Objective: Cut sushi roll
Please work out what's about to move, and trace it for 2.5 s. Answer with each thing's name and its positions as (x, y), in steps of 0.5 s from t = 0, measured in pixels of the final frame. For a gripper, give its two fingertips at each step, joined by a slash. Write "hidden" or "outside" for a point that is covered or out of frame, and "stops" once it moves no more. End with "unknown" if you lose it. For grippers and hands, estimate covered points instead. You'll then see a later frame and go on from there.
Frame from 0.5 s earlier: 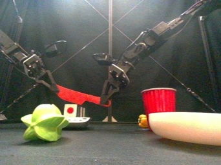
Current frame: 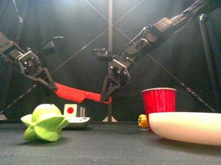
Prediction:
red plastic knife: (80, 95) (80, 97) (80, 99) (79, 106) (80, 109) (83, 109)
left gripper: (56, 90)/(57, 89) (55, 95)/(56, 94) (55, 99)/(56, 97) (51, 107)/(52, 106) (52, 109)/(54, 107) (55, 109)/(57, 107)
right gripper: (103, 102)/(102, 100) (104, 103)/(103, 102) (104, 102)/(103, 100) (104, 105)/(103, 103) (106, 111)/(105, 109) (107, 112)/(106, 110)

